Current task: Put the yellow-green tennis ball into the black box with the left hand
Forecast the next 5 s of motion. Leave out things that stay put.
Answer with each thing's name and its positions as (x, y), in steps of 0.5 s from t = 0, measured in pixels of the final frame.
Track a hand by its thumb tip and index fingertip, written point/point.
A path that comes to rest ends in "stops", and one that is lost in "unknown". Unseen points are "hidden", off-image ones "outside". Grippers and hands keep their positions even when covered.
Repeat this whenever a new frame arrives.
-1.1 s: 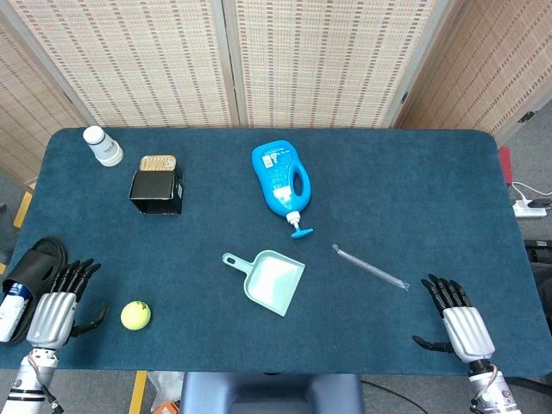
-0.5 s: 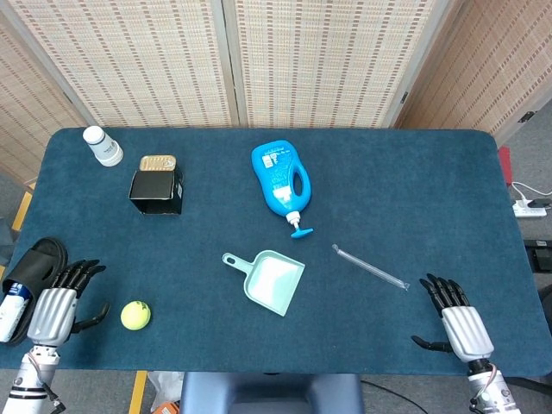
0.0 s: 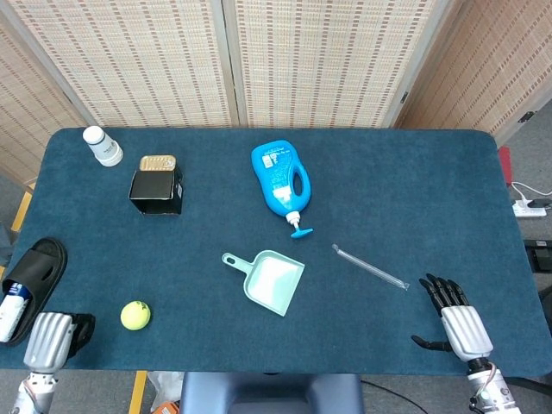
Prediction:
yellow-green tennis ball: (135, 316) (135, 316) (135, 316) (137, 312) (147, 294) (153, 279) (153, 270) (151, 259) (153, 243) (160, 217) (157, 200)
left robot hand: (90, 320)/(85, 324) (112, 351)/(106, 355) (140, 352)/(133, 357) (146, 338)/(139, 342) (149, 315)/(142, 319) (162, 310)/(155, 313) (167, 298)/(160, 300) (164, 276)/(158, 278) (170, 259)/(162, 259) (181, 247)/(173, 234) (188, 246)/(181, 217)

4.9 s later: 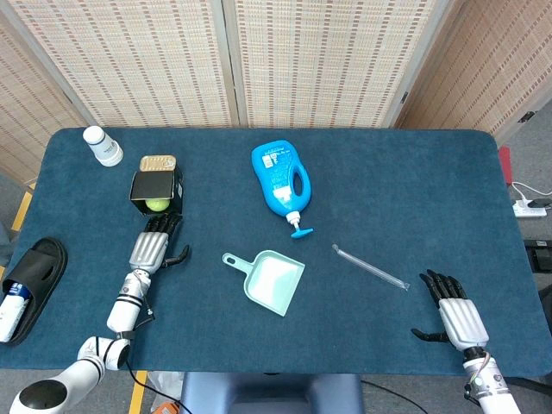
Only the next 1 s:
left robot hand: (188, 246)/(181, 216) (188, 248)/(182, 219) (177, 261)/(172, 232)

